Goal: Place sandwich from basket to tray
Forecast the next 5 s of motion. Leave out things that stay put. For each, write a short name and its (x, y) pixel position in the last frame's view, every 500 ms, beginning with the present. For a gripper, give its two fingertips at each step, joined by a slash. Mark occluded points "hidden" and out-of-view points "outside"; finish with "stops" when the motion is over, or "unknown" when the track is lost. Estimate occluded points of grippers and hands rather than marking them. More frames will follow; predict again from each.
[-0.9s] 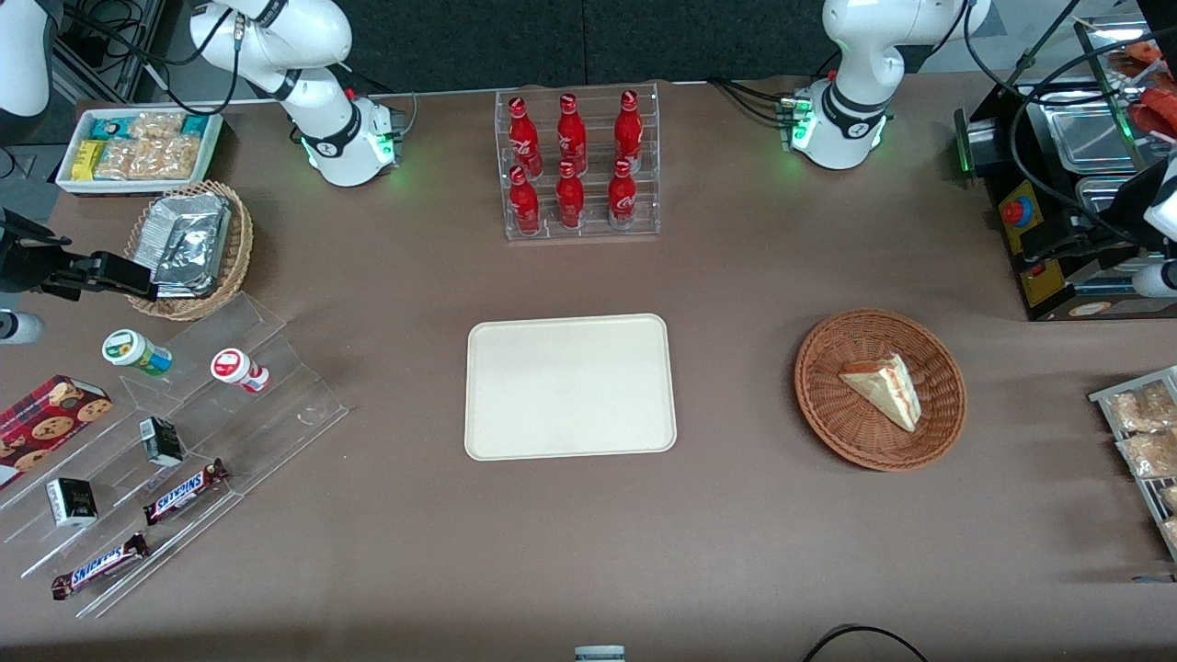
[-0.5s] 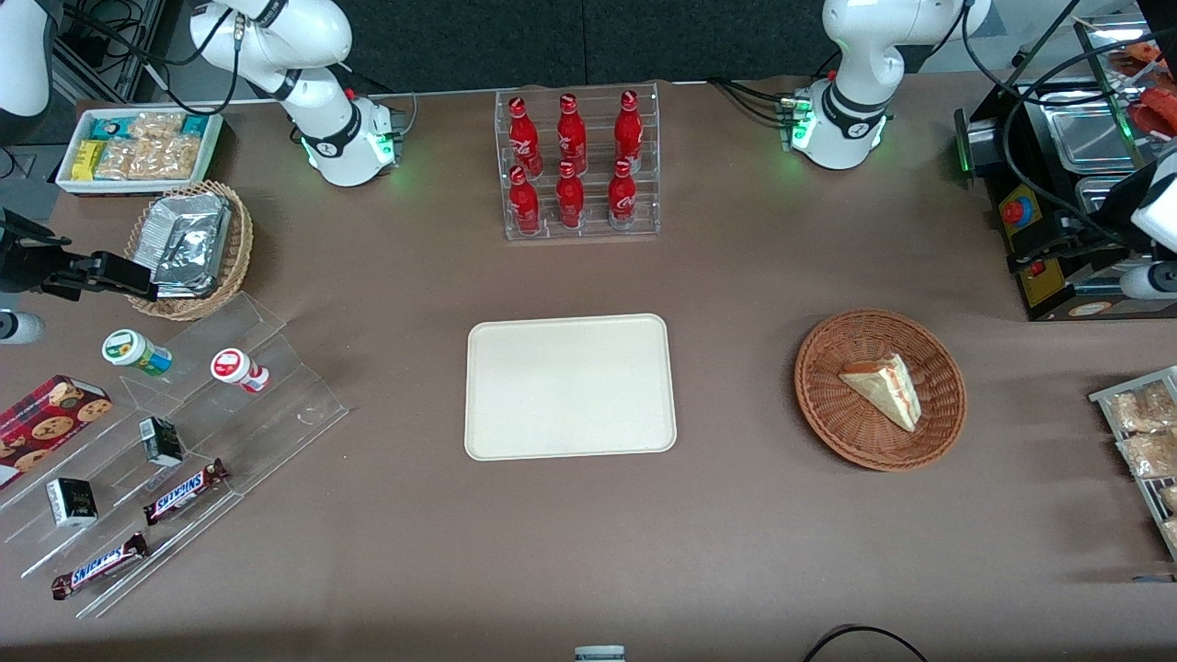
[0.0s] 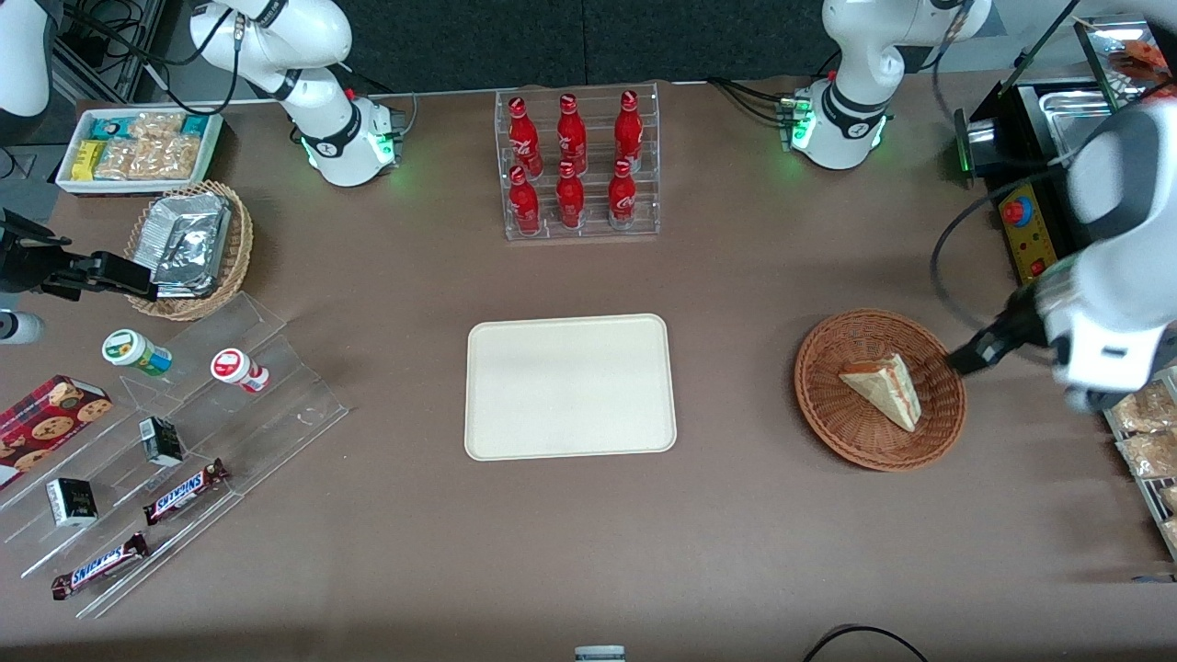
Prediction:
triangular sandwich: (886, 390) (886, 390) (886, 390) (886, 390) (886, 390) (886, 389) (881, 374) (876, 359) (745, 348) (659, 360) (622, 372)
gripper: (950, 363)/(999, 324) (899, 418)/(927, 371) (889, 404)/(913, 361) (881, 394)/(902, 354) (878, 394)/(899, 353) (876, 386)/(887, 365) (887, 382)/(894, 370) (867, 338)/(874, 331) (740, 312)/(749, 307) (644, 326)/(652, 323) (602, 353)/(610, 351)

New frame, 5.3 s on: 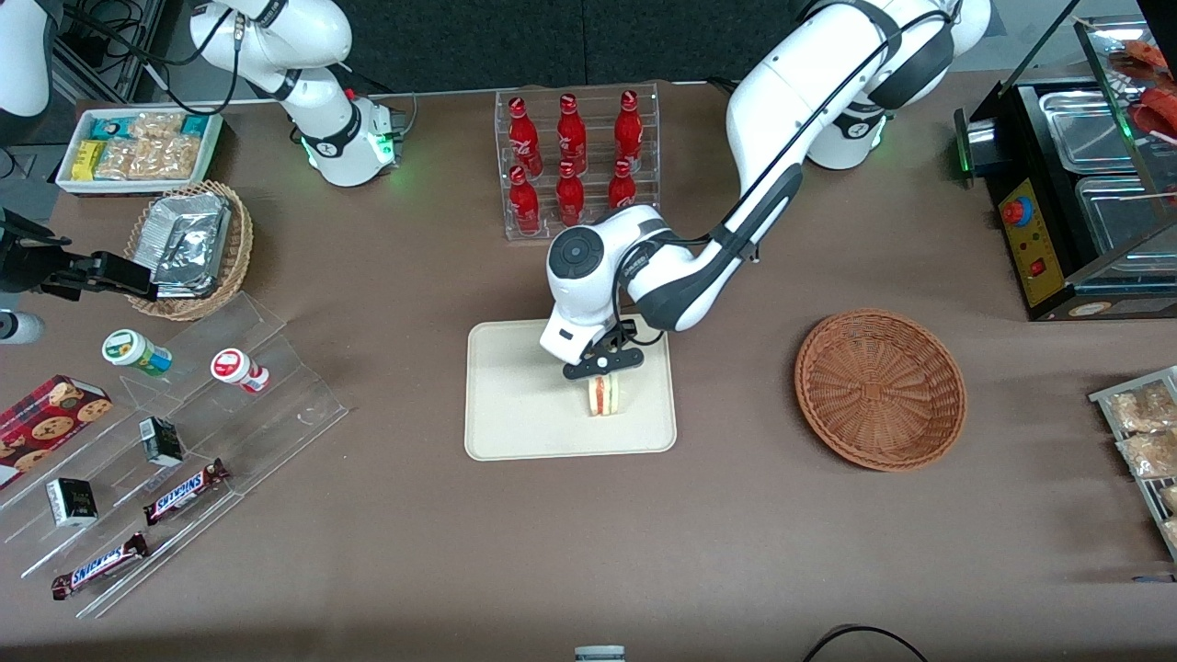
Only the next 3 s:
gripper: (598, 356)/(606, 354) (592, 358)/(601, 356) (578, 369)/(621, 357) (669, 358)/(724, 326) (779, 331)/(840, 297) (894, 285)/(967, 264) (993, 214)/(1070, 207)

